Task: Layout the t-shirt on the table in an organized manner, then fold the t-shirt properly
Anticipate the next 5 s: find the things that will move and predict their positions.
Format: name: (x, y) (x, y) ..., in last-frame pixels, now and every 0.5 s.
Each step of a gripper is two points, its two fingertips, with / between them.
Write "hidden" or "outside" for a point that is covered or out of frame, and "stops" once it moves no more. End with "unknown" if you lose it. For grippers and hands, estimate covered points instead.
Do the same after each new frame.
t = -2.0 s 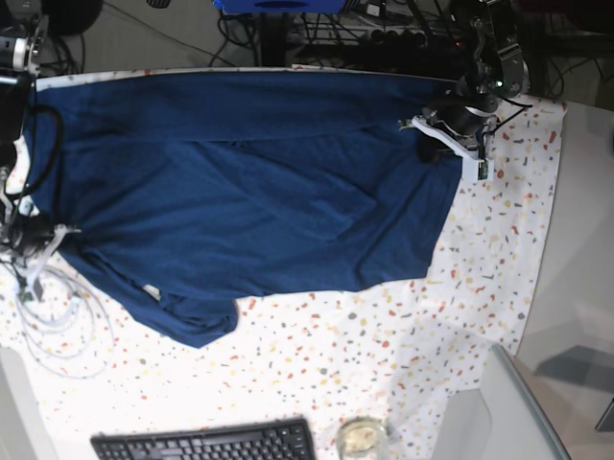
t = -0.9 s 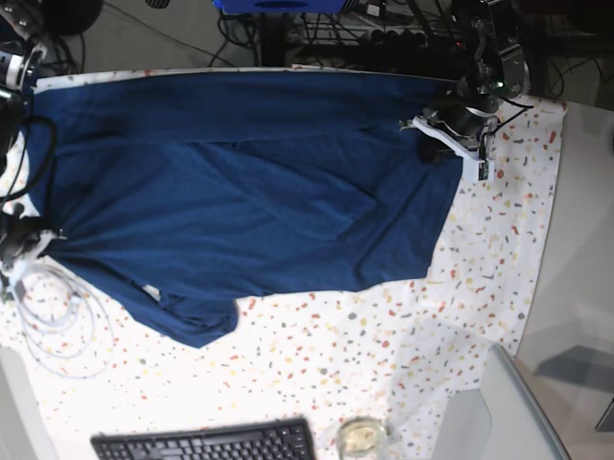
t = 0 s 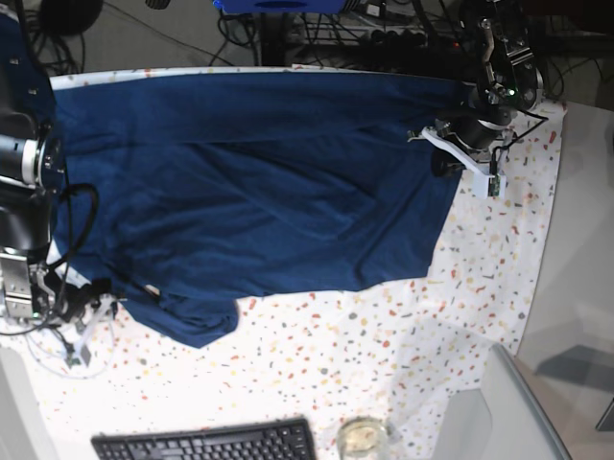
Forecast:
robot's left gripper: (444, 174)/(444, 174) (450, 162)/(450, 162) (450, 161)/(450, 161) (488, 156)/(488, 156) (490, 154)/(490, 154) (509, 144)/(509, 144) (520, 137)/(520, 137) (517, 135)/(516, 135) (516, 141)/(516, 141) (517, 134)/(517, 134) (530, 126)/(530, 126)
robot's right gripper: (114, 315)/(86, 317) (123, 289)/(97, 290) (98, 312)/(97, 312) (115, 270)/(114, 271) (139, 272)/(107, 277) (161, 314)/(134, 308) (133, 338)/(132, 338) (109, 382)/(108, 382) (160, 282)/(159, 282) (168, 329)/(137, 330) (146, 320)/(118, 310)

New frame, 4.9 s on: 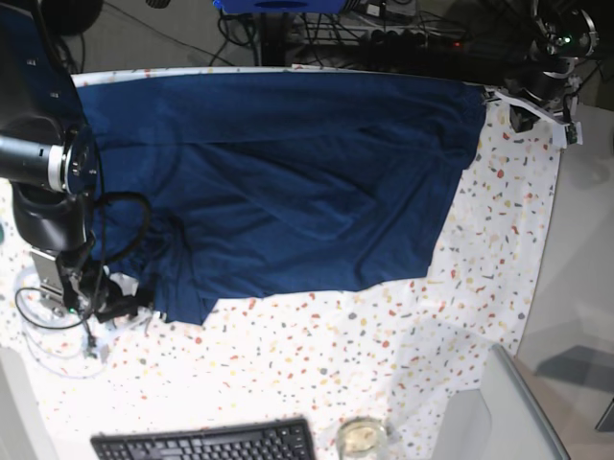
robot's right gripper: (144, 321)/(117, 311) (122, 337)/(121, 337) (130, 346)/(106, 338) (133, 309)/(131, 308) (113, 351)/(112, 351) (93, 408)/(92, 407) (97, 429)/(96, 429) (165, 362)/(164, 362) (216, 250)/(192, 258) (167, 360)/(129, 351) (170, 331)/(133, 326)

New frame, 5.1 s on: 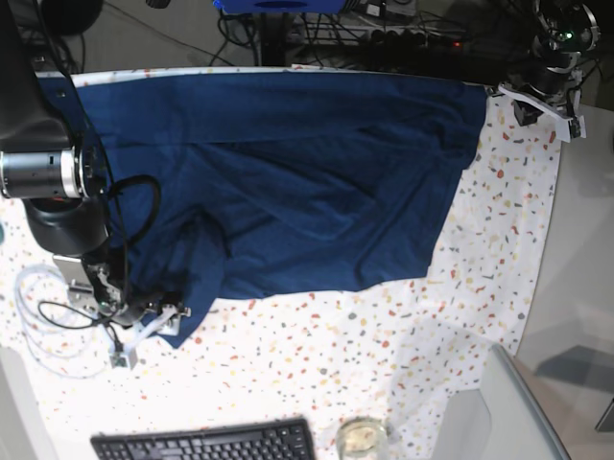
dark blue t-shirt: (244, 184) (244, 184) (244, 183) (245, 181) (245, 180) (246, 180) (247, 179) (247, 179) (248, 179) (253, 178) (262, 176)
robot's left gripper: (529, 122)/(528, 122) (529, 123)/(528, 123) (533, 124)/(532, 124) (583, 124)/(583, 124) (582, 117)/(582, 117) (579, 114)/(579, 114) (505, 137)/(504, 137) (469, 145)/(469, 145) (468, 139)/(468, 139) (486, 125)/(486, 125) (493, 116)/(493, 116)
robot's right gripper: (170, 332)/(133, 327) (164, 327)/(155, 326) (176, 331)/(176, 331) (266, 292)/(265, 292) (371, 207)/(370, 207) (398, 163)/(397, 164) (148, 287)/(114, 290) (51, 275)/(49, 275) (75, 261)/(74, 261) (64, 268)/(63, 268) (49, 282)/(49, 282)

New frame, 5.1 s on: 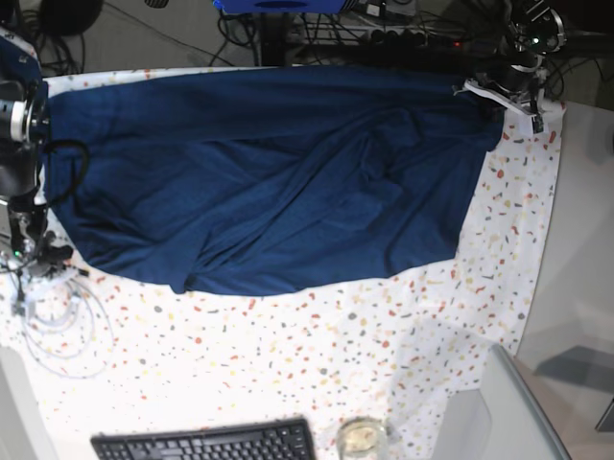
robot's left gripper: (495, 114)/(495, 114) (500, 112)/(500, 112) (498, 111)/(498, 111) (496, 113)/(496, 113) (497, 115)/(496, 115) (510, 128)/(509, 128) (508, 126)/(508, 126) (506, 124)/(506, 124) (503, 119)/(503, 119) (520, 114)/(520, 114) (500, 138)/(500, 138)
robot's right gripper: (50, 285)/(50, 285) (107, 290)/(107, 290) (122, 278)/(122, 278) (113, 291)/(113, 291) (105, 319)/(105, 319) (110, 287)/(81, 282) (104, 268)/(94, 265) (90, 283)/(89, 283) (83, 297)/(82, 297) (85, 300)/(62, 291) (60, 253)/(40, 248)

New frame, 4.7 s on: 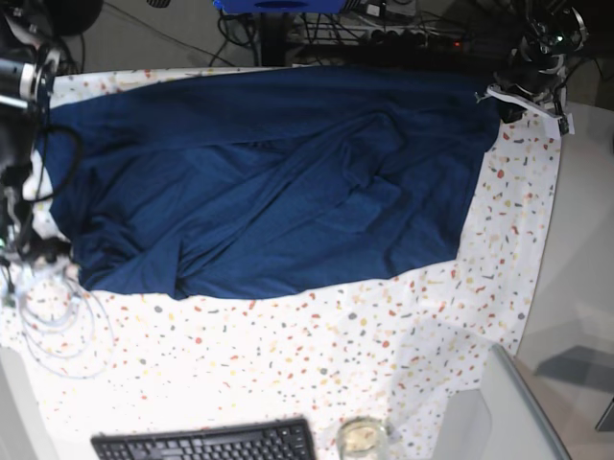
robot's left gripper: (513, 119)/(513, 119) (495, 135)/(495, 135) (494, 141)/(494, 141) (494, 140)/(494, 140) (523, 157)/(523, 157) (524, 203)/(524, 204) (531, 178)/(531, 178) (533, 176)/(532, 176) (533, 199)/(533, 199) (485, 259)/(456, 267) (449, 253)/(441, 256)
robot's right gripper: (61, 281)/(35, 272) (63, 237)/(43, 232) (41, 235)/(40, 235) (31, 234)/(30, 233) (42, 306)/(9, 296) (103, 317)/(69, 311) (108, 294)/(75, 288) (110, 289)/(71, 282) (96, 282)/(94, 281) (101, 275)/(99, 275) (102, 273)/(100, 273)

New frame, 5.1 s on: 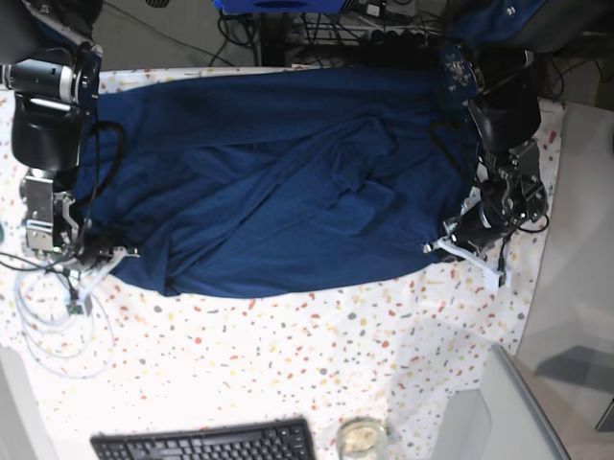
dark blue t-shirt: (260, 178) (256, 173) (251, 169) (249, 167) (251, 167) (251, 168) (251, 168) (251, 168) (251, 168) (255, 169) (262, 177)
robot's left gripper: (446, 252)/(445, 253) (449, 240)/(447, 240) (438, 178)/(436, 178) (439, 171)/(438, 170) (463, 186)/(429, 173) (485, 196)/(458, 199) (466, 200)/(438, 202) (457, 202)/(430, 205) (442, 210)/(415, 213) (429, 208)/(428, 208) (451, 282)/(450, 282)
robot's right gripper: (102, 273)/(100, 273) (101, 272)/(99, 272) (101, 273)/(99, 273) (102, 272)/(100, 272) (102, 273)/(100, 272) (102, 272)/(100, 272) (101, 272)/(99, 272) (102, 272)/(100, 272) (102, 272)/(100, 272) (102, 273)/(100, 273) (96, 293)/(94, 293)

